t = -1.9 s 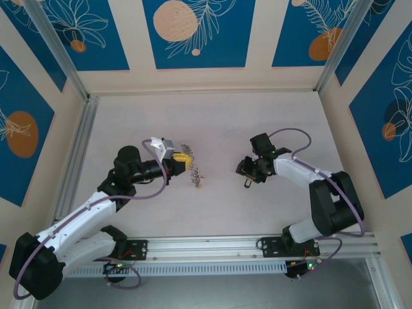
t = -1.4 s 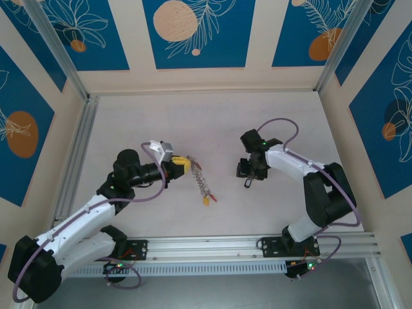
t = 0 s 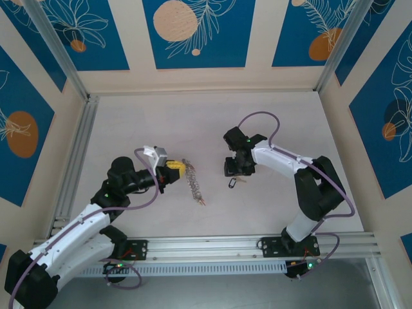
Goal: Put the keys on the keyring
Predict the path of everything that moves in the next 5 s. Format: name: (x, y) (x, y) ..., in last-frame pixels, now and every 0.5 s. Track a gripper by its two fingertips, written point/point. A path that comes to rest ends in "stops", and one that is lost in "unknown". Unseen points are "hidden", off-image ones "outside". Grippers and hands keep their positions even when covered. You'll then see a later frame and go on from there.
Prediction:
large metal keyring with red and yellow tags: (192, 181) (188, 181) (189, 181) (187, 181) (184, 185) (186, 186) (189, 183) stops
key with black tag: (235, 182) (235, 182) (235, 182) (224, 172) (211, 162) (204, 163) (198, 167) (196, 169) (194, 171) (194, 173) (194, 175)
robot's right gripper: (230, 174)/(240, 173) (232, 177)/(238, 176) (234, 176)/(235, 176) (222, 166)/(223, 166) (212, 157)/(212, 157) (204, 158)/(204, 158) (199, 162)/(199, 161) (195, 166)/(195, 165) (195, 166)/(195, 166) (194, 168)/(194, 167) (195, 172)/(194, 171)

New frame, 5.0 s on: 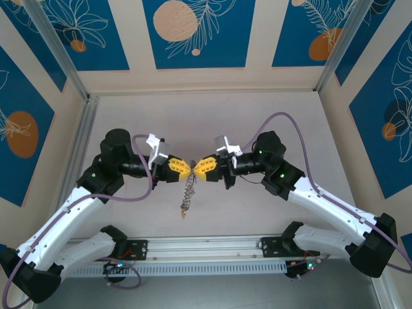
robot's left gripper: (190, 170)/(190, 170) (190, 170)/(190, 170) (191, 167)/(191, 167) (191, 163)/(191, 163) (190, 167)/(190, 167) (190, 166)/(190, 166) (190, 164)/(190, 164) (190, 165)/(190, 165) (190, 165)/(190, 165) (187, 158)/(188, 164) (189, 171)/(189, 171)
robot's right gripper: (194, 172)/(194, 171) (194, 177)/(194, 176) (193, 180)/(193, 176) (198, 183)/(199, 174) (207, 164)/(209, 156) (197, 168)/(198, 161) (194, 172)/(194, 164) (193, 172)/(193, 164) (191, 166)/(191, 166) (189, 166)/(189, 165) (191, 172)/(191, 172)

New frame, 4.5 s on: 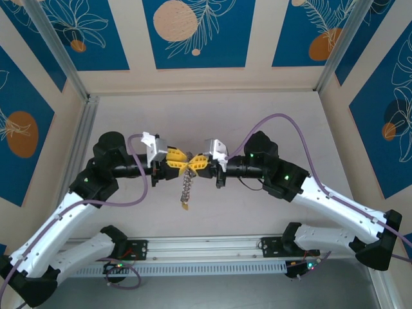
large metal keyring with red and yellow tags: (187, 178) (190, 186) (191, 186) (195, 187) (196, 187) (194, 182) (195, 185) (196, 188) (197, 190) (199, 189) (199, 187)
key with black tag: (190, 172) (191, 177) (193, 180) (197, 181) (199, 178) (198, 174) (199, 179) (200, 182) stops
robot's left gripper: (187, 158)/(188, 165) (189, 171)/(189, 171) (191, 176)/(191, 176) (195, 176)/(195, 176) (198, 172)/(198, 172) (196, 166)/(197, 169) (196, 173)/(196, 177) (197, 175)/(197, 175) stops
robot's right gripper: (189, 166)/(189, 165) (191, 172)/(191, 172) (194, 176)/(195, 169) (197, 178)/(197, 174) (200, 173)/(200, 173) (197, 169)/(197, 168) (197, 177)/(197, 177) (199, 178)/(199, 177) (198, 182)/(198, 177) (198, 182)/(198, 175) (202, 181)/(203, 175)

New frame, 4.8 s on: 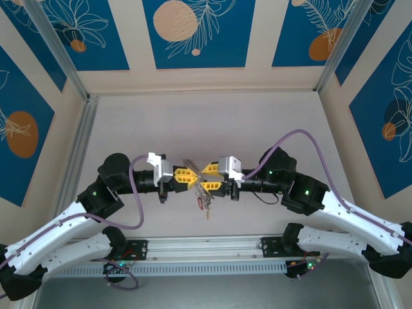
large metal keyring with red and yellow tags: (200, 185) (197, 190) (195, 194) (202, 182) (201, 188) (200, 190) (200, 189) (193, 185) (194, 184) (202, 189) (197, 189)
robot's left gripper: (197, 177)/(197, 177) (197, 177)/(197, 177) (198, 175)/(198, 175) (192, 166)/(193, 175) (200, 173)/(200, 175) (197, 176)/(197, 176) (199, 174)/(199, 174) (200, 172)/(200, 172) (197, 170)/(197, 170) (196, 173)/(196, 173) (196, 176)/(196, 176)
robot's right gripper: (201, 183)/(202, 173) (202, 180)/(202, 175) (201, 177)/(201, 177) (204, 174)/(204, 173) (203, 175)/(203, 174) (202, 178)/(202, 176) (204, 182)/(204, 180) (201, 179)/(201, 179) (206, 183)/(208, 172) (206, 179)/(208, 167) (201, 179)/(202, 170)

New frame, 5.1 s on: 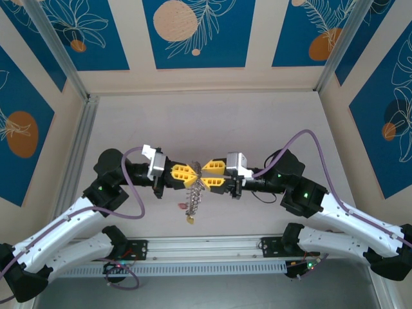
large metal keyring with red and yellow tags: (194, 189) (192, 186) (196, 182) (197, 183) (197, 186) (196, 188) (196, 188) (196, 184) (194, 183) (198, 180) (200, 181)
key with black tag: (200, 182) (199, 180) (200, 174) (199, 174) (198, 177) (197, 178) (198, 179) (200, 178) stops
robot's left gripper: (196, 176)/(196, 176) (196, 175)/(196, 175) (195, 165)/(196, 170) (193, 167)/(194, 172) (191, 167)/(192, 173) (194, 173)/(194, 173) (195, 175)/(195, 175) (196, 172)/(196, 172) (197, 169)/(197, 169) (196, 163)/(196, 163) (196, 165)/(196, 165)
robot's right gripper: (201, 179)/(202, 170) (198, 177)/(199, 175) (201, 169)/(201, 168) (199, 169)/(199, 169) (197, 173)/(197, 172) (197, 174)/(197, 173) (197, 176)/(198, 170) (202, 178)/(203, 172) (202, 174)/(203, 173) (198, 181)/(198, 180) (211, 183)/(212, 169)

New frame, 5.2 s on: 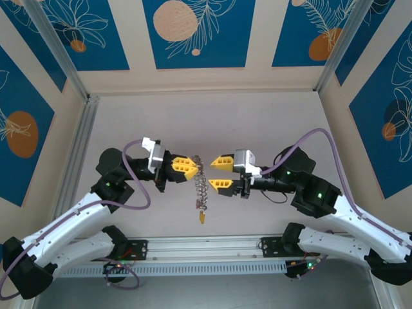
large metal keyring with red and yellow tags: (200, 183) (201, 181) (202, 179) (200, 179) (195, 182) (191, 183) (192, 185) (198, 189) (200, 190) (196, 192) (195, 192)
robot's left gripper: (197, 168)/(197, 168) (198, 171)/(198, 171) (198, 164)/(198, 166) (196, 164)/(196, 170) (193, 168)/(194, 177) (191, 164)/(192, 175) (194, 172)/(194, 175) (196, 175)/(196, 175) stops
robot's right gripper: (208, 181)/(210, 166) (202, 173)/(203, 168) (202, 165)/(203, 165) (200, 165)/(200, 164) (196, 168)/(196, 168) (194, 172)/(194, 172) (196, 174)/(196, 173) (199, 177)/(199, 176) stops

